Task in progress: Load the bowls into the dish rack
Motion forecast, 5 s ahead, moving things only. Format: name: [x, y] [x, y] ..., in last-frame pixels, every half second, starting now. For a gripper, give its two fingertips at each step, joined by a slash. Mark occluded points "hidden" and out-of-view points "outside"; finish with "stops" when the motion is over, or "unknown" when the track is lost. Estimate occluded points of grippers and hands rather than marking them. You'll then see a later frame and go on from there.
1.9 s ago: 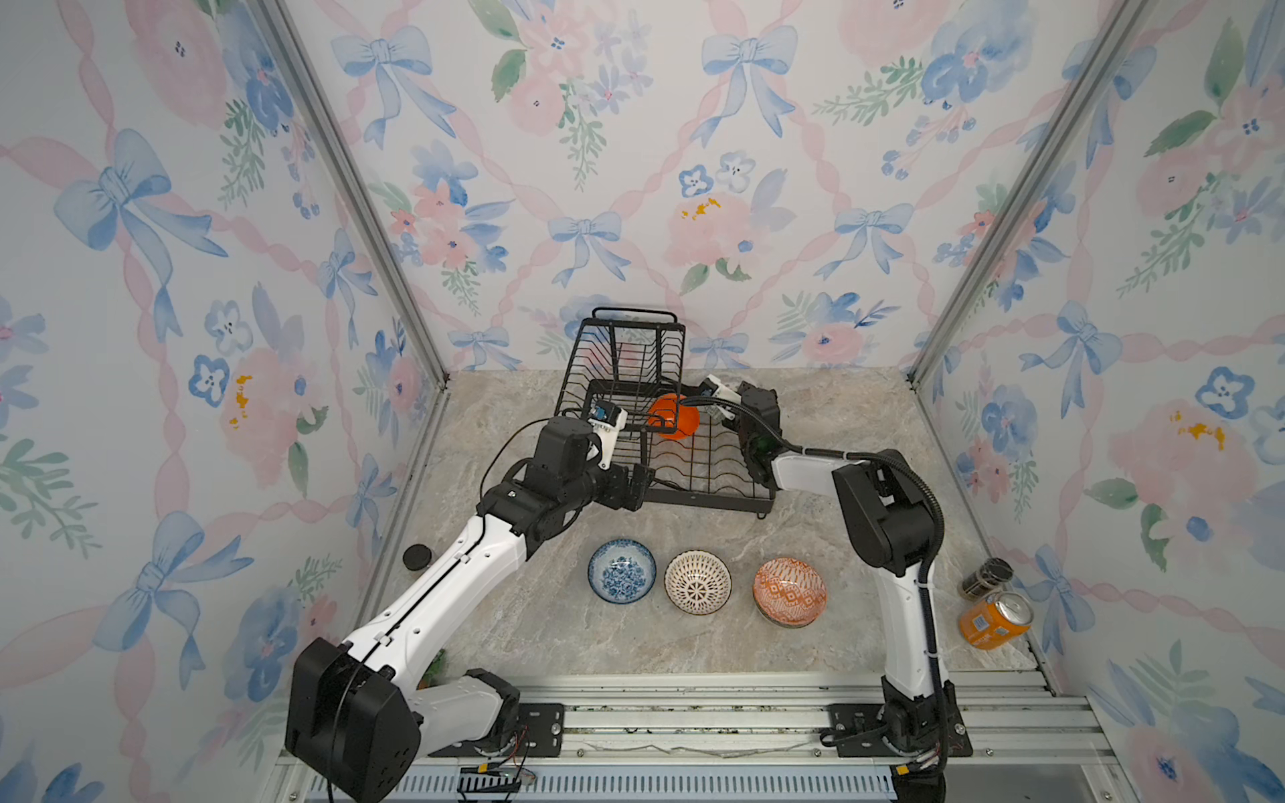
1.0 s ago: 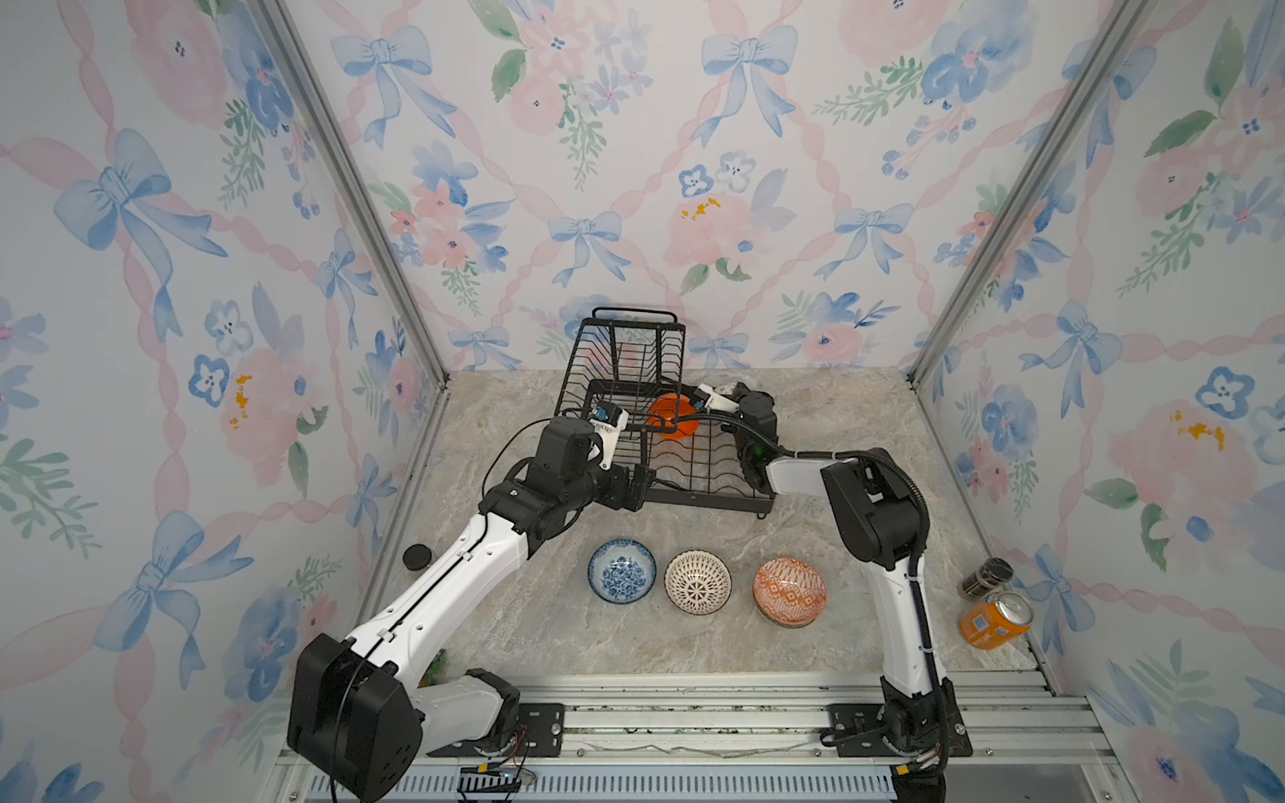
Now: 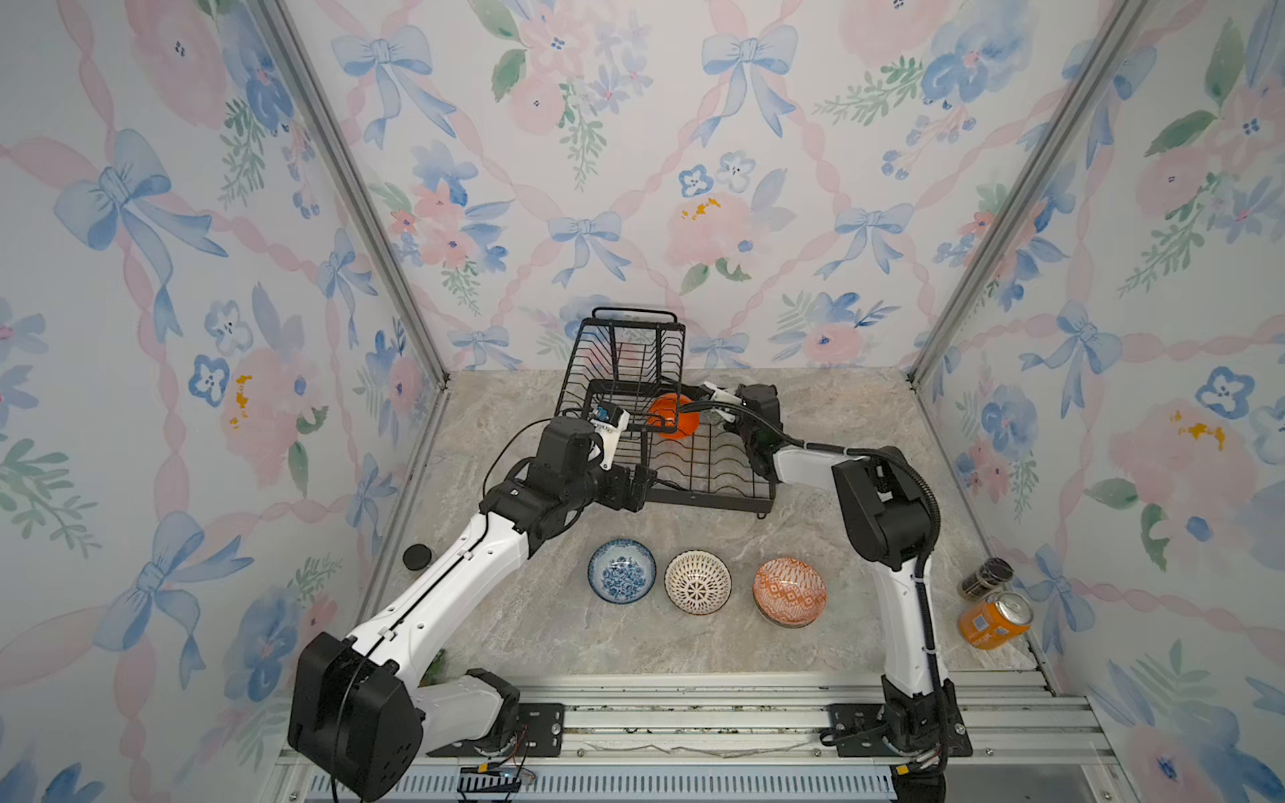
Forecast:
left gripper: [657, 474]/[645, 502] [657, 474]/[645, 502] [657, 474]/[645, 502] [655, 474]/[643, 500] [650, 470]/[640, 498] [669, 494]/[657, 524] [695, 496]/[681, 526] [745, 526]/[725, 552] [775, 558]/[757, 578] stops
right gripper: [721, 410]/[731, 426] [719, 410]/[729, 428] [725, 410]/[727, 430] [741, 401]/[741, 419] [761, 426]/[767, 450] [775, 480]/[783, 508] [785, 502]/[797, 532] [809, 502]/[819, 534] [805, 508]/[815, 538] stops

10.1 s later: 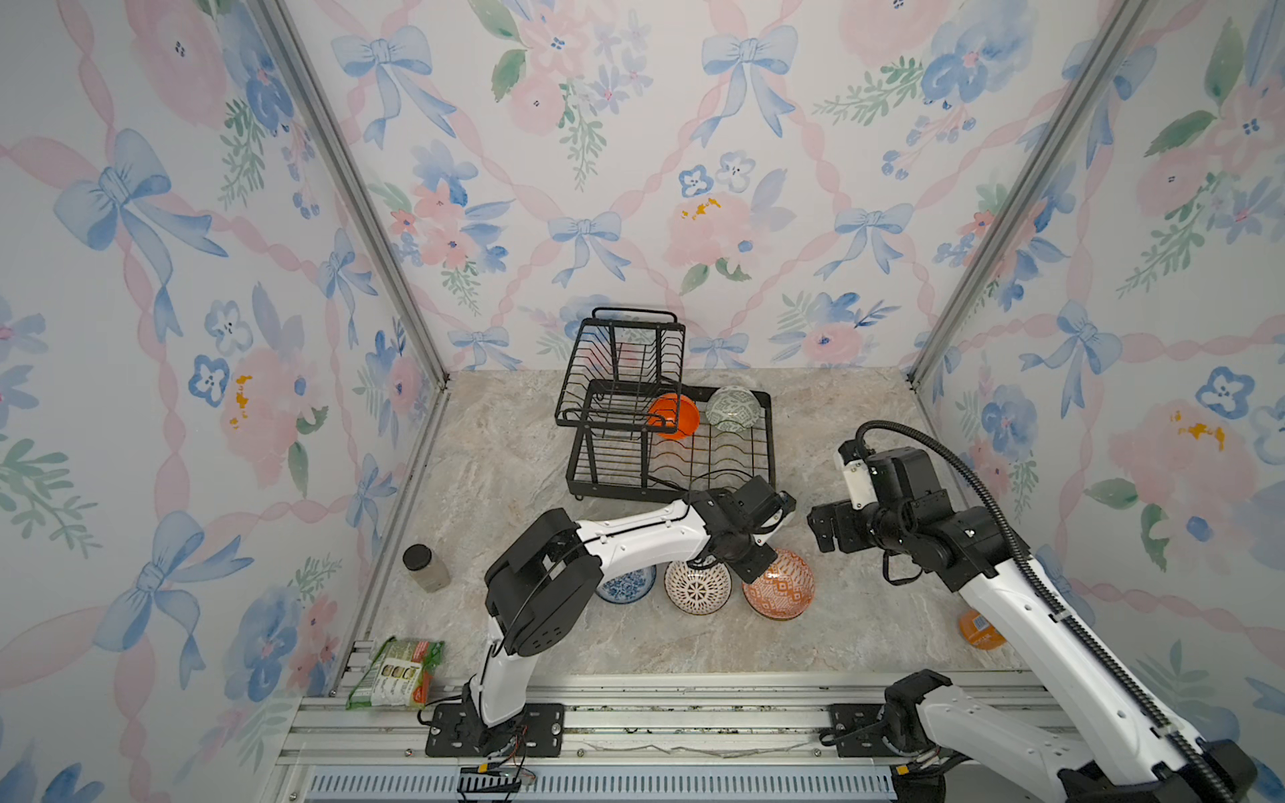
orange patterned bowl: [777, 582] [777, 581] [776, 578] [775, 576] [773, 575] [775, 576] [775, 576] [775, 576] [777, 574] [780, 560] [772, 527]
left gripper: [775, 558]/[759, 576] [775, 555]/[759, 573] [774, 552]/[758, 570] [773, 550]/[757, 568] [770, 548]/[754, 567] [767, 550]/[753, 566] [767, 550]/[753, 565] [767, 550]/[753, 564] [769, 546]/[757, 558] [770, 535]/[759, 547] [762, 505]/[752, 517]

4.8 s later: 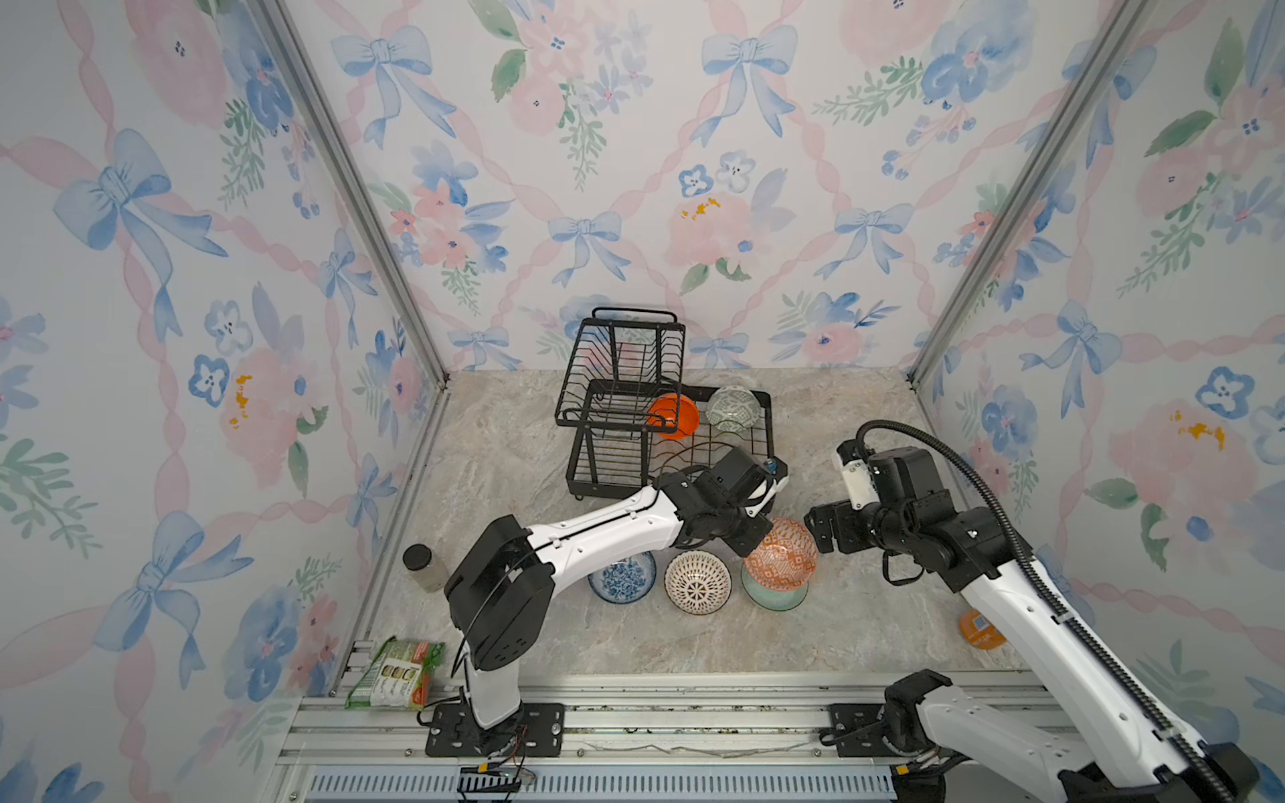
orange patterned bowl: [781, 552] [759, 488] [758, 424] [761, 412] [761, 406] [733, 424] [705, 436] [685, 440] [679, 448] stops
left gripper: [771, 528]/[761, 540] [748, 471]/[738, 481] [746, 413]/[736, 423] [749, 403]/[738, 414] [747, 397]/[733, 416] [701, 420]/[689, 444] [624, 446]/[616, 476] stops
right gripper: [803, 516]/[817, 548] [790, 479]/[807, 511] [766, 422]/[779, 449] [775, 407]/[784, 432] [775, 406]/[779, 422] [749, 424]/[753, 436] [717, 436]/[723, 448] [695, 444]/[701, 456] [689, 454]/[695, 466] stops

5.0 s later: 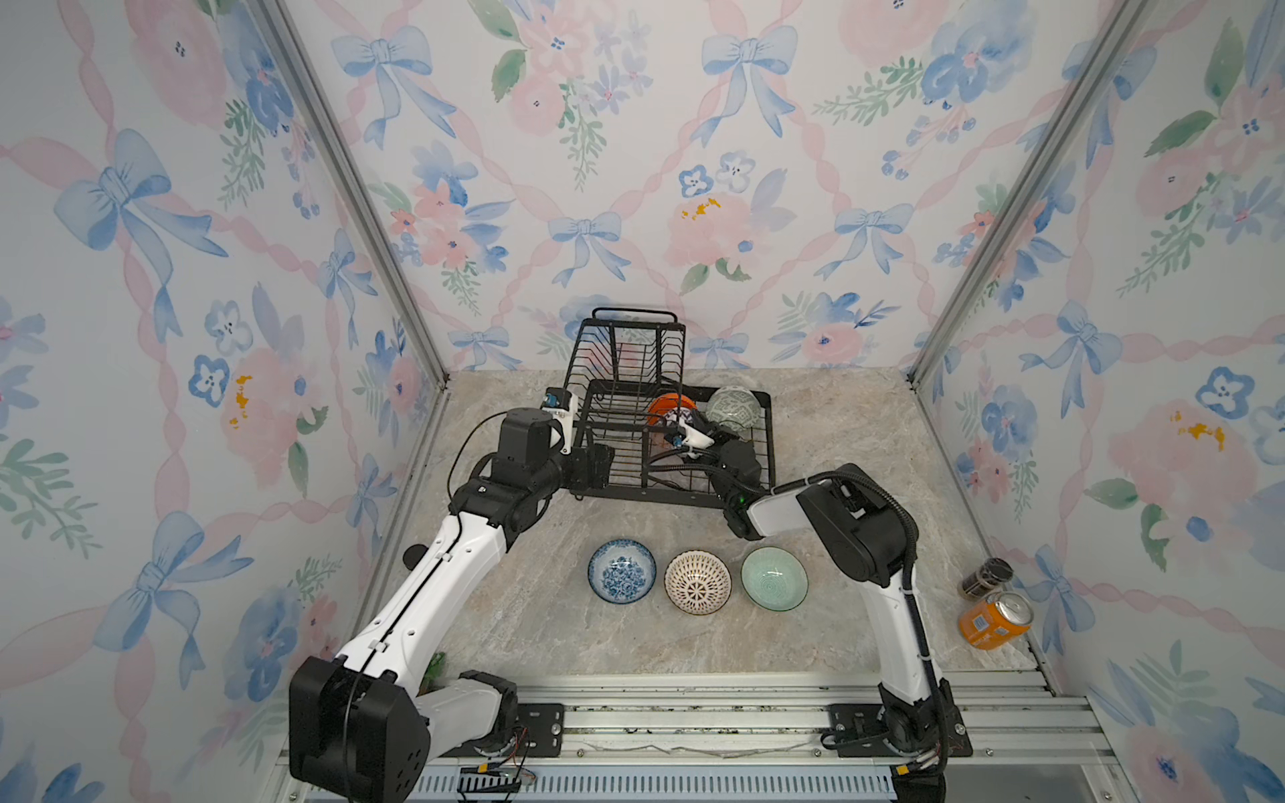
left gripper: [616, 450]/[608, 480] [616, 450]/[608, 480] [618, 450]/[610, 480] [618, 450]/[610, 480] [618, 450]/[610, 480] [618, 451]/[610, 481] [618, 457]/[610, 487] [624, 470]/[616, 500] [629, 514]/[623, 538] [627, 539]/[621, 563] [614, 553]/[607, 573]
right gripper: [681, 448]/[687, 460] [679, 448]/[685, 460] [677, 450]/[683, 462] [678, 450]/[683, 462] [683, 446]/[681, 464] [691, 446]/[688, 466] [704, 446]/[702, 469] [731, 444]/[745, 474] [760, 456]/[776, 487] stops

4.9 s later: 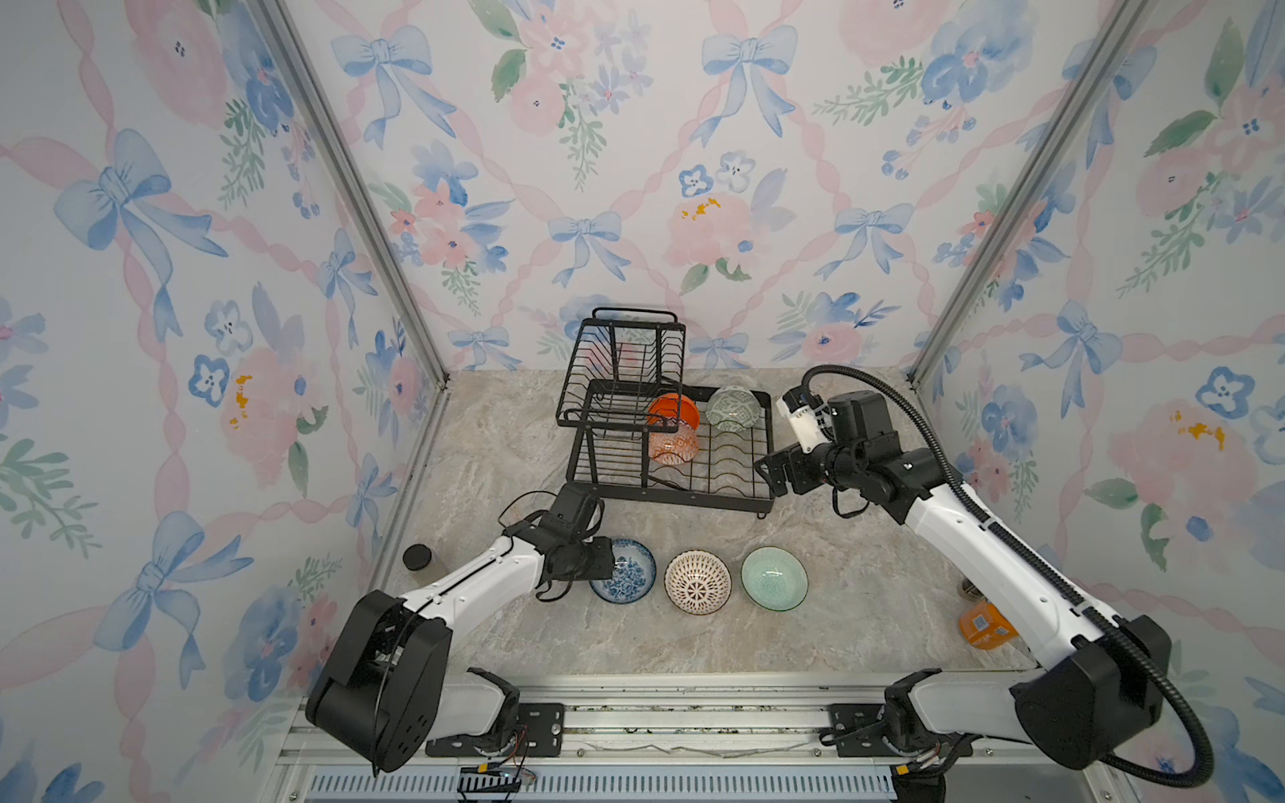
blue floral bowl: [622, 570] [625, 566] [626, 564] [625, 556] [637, 528] [666, 480] [701, 434] [729, 398] [745, 385] stops
left gripper: [614, 552]/[608, 574] [613, 555]/[604, 570] [612, 556]/[602, 568] [611, 550]/[601, 562] [623, 526]/[613, 538] [648, 480]/[638, 492] [681, 434]/[671, 446] [711, 400]/[701, 412] [725, 387]/[715, 399] stops
right gripper: [755, 464]/[773, 494] [755, 464]/[773, 494] [755, 464]/[773, 494] [755, 464]/[773, 494] [755, 465]/[773, 495] [755, 455]/[774, 486] [759, 424]/[785, 462] [749, 398]/[777, 437] [757, 379]/[775, 416] [759, 377]/[777, 416] [769, 381]/[777, 412]

